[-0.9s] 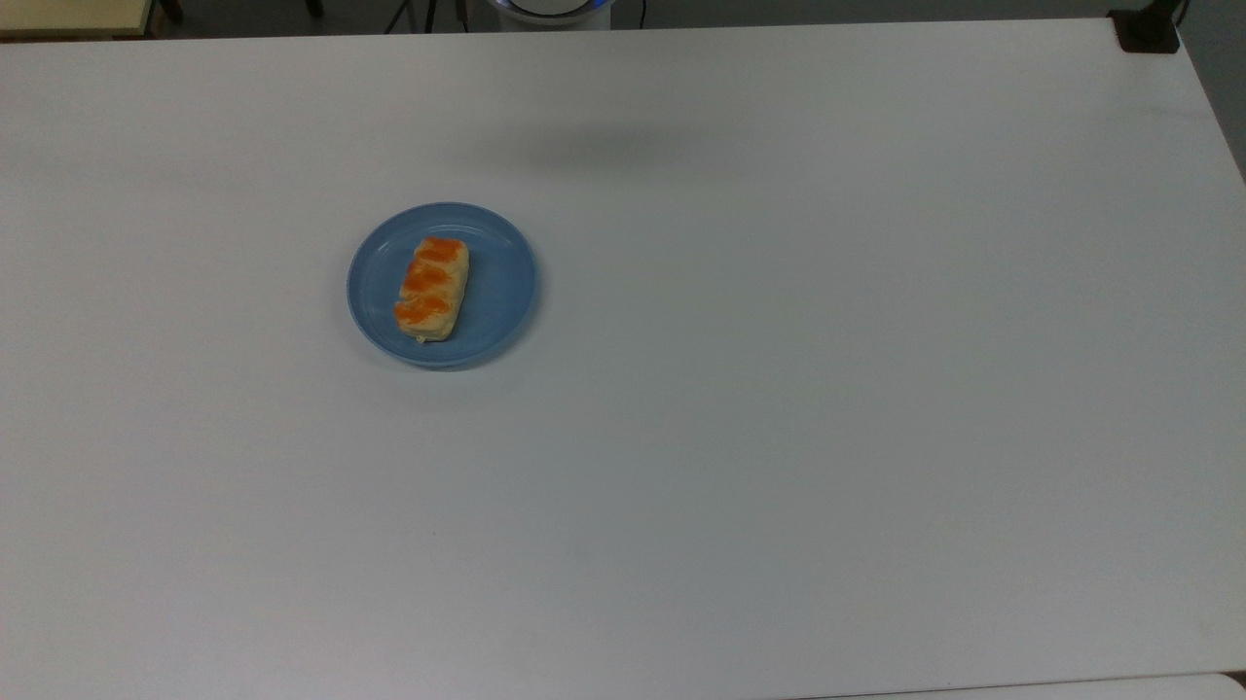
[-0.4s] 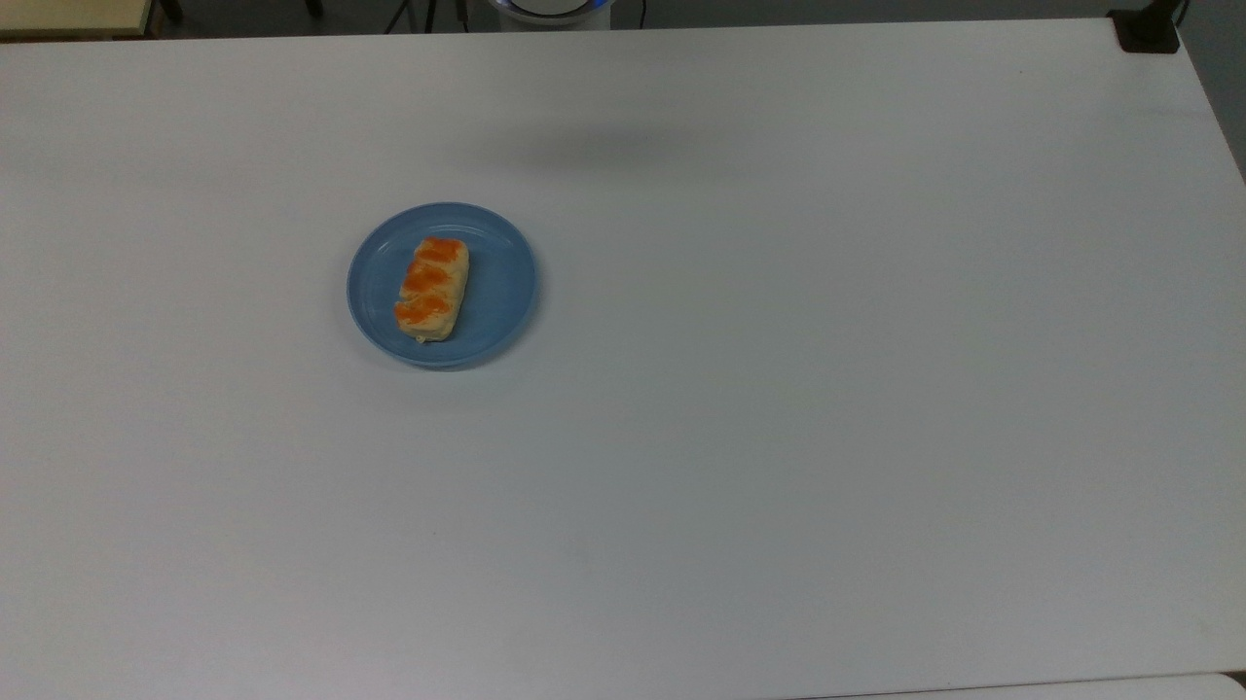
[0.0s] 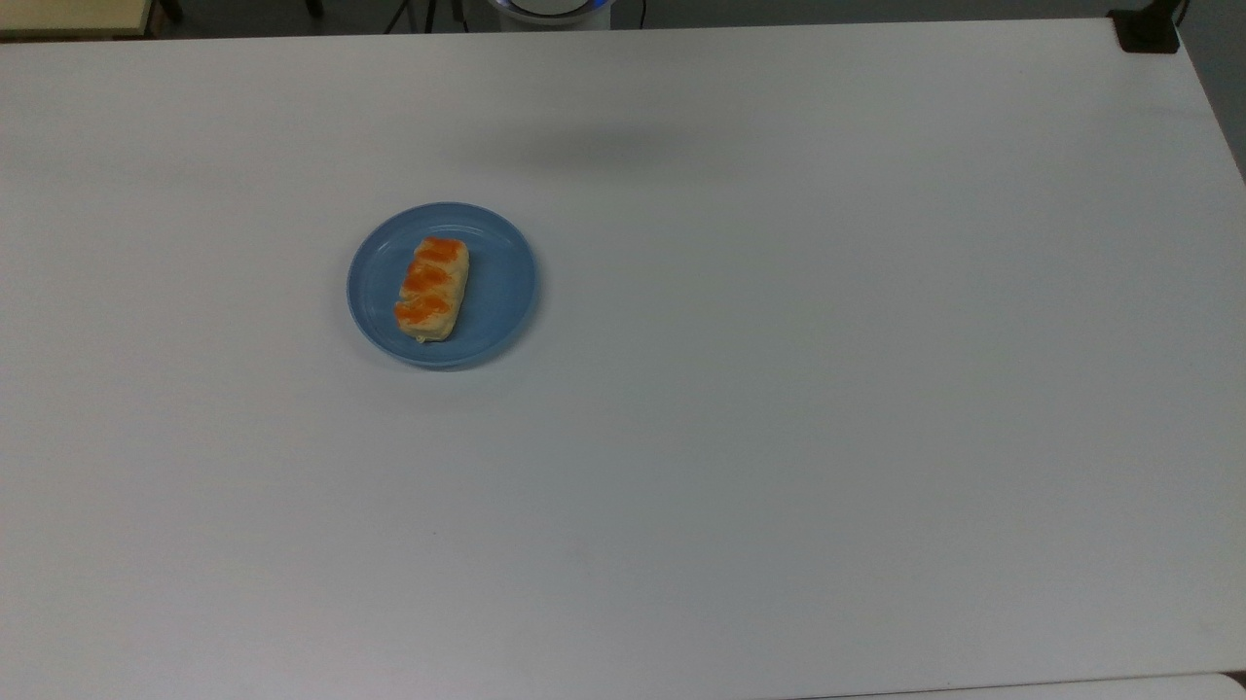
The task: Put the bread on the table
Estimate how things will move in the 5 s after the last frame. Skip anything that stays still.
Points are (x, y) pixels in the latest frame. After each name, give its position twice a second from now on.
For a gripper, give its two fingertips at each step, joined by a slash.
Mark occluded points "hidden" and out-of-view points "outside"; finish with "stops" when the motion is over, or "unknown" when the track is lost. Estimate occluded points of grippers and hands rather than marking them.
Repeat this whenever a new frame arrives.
golden bread roll: (432, 290) (432, 290) (432, 290) (432, 290) (432, 290) (432, 290) (434, 290) (439, 298) (498, 272) (634, 268) (674, 285)
black two-finger gripper: outside outside (286, 74)/(399, 84) (312, 161)/(416, 173) (337, 217)/(433, 230) (371, 250)/(459, 267) (402, 267)/(483, 283) (429, 275)/(466, 283) (492, 247)/(518, 251) (624, 245)/(649, 242) (662, 260)/(687, 256)

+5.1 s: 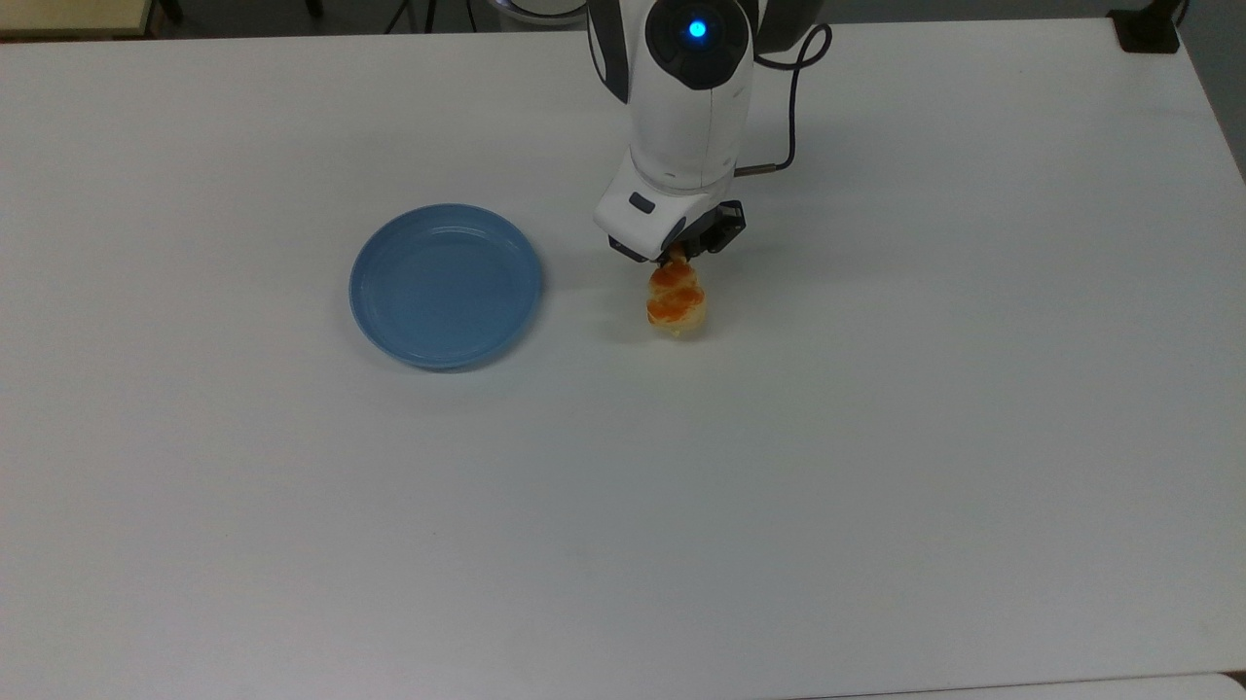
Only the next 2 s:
black two-finger gripper: (664, 262)/(689, 259) (631, 279)/(695, 272) (592, 251)/(685, 246) (463, 93)/(576, 107) outside

